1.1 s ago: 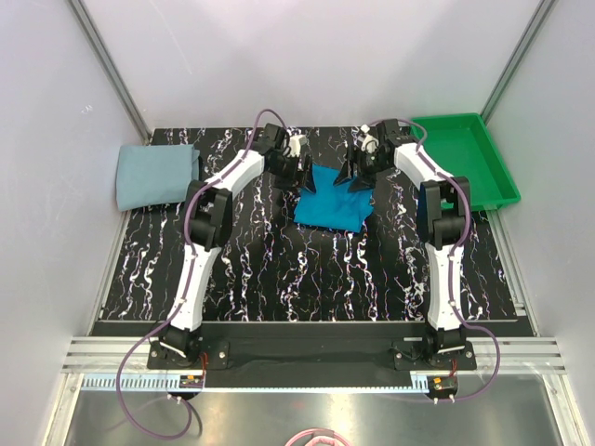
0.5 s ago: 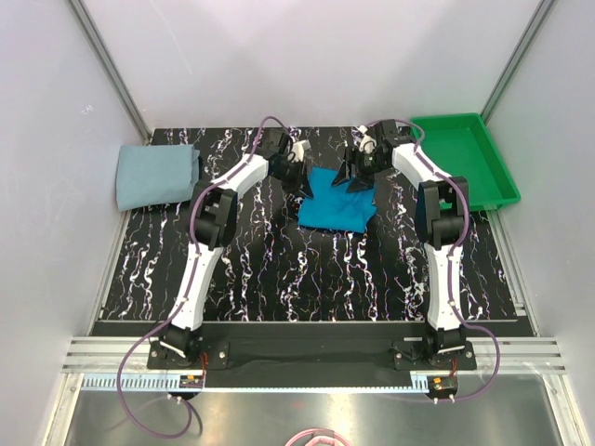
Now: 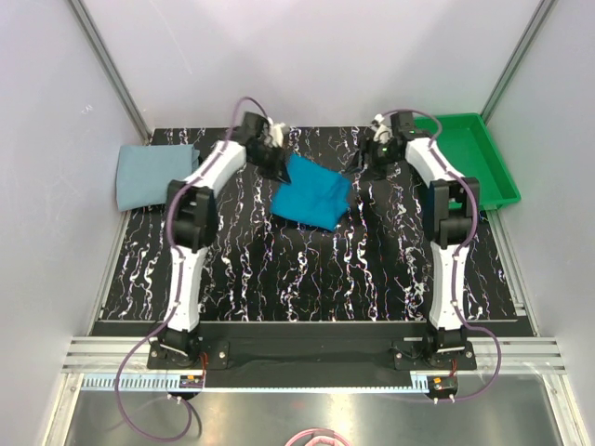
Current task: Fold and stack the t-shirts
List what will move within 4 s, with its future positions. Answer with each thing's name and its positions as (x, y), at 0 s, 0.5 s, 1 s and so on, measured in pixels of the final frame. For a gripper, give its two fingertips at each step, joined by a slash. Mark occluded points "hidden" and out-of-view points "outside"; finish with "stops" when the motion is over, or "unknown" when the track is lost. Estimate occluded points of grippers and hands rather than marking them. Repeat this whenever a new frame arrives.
bright blue folded t-shirt: (311, 192) (221, 160) (181, 160) (175, 160) (171, 164) (166, 168) (164, 171) stops
robot's left gripper: (289, 182)/(289, 182) (219, 152)/(219, 152) (171, 144)/(171, 144) (161, 144)/(161, 144) (141, 155)/(141, 155) (131, 163)/(131, 163) (116, 169)/(143, 178) (222, 123)/(252, 134) (233, 134)/(263, 141)
robot's right gripper: (346, 174)/(359, 180) (365, 165)/(378, 172) (365, 167)/(377, 174) (364, 170)/(377, 177) (364, 171)/(377, 178) (364, 174)/(377, 181) (366, 173)/(379, 180) (383, 155)/(407, 161) (398, 160)/(424, 167)

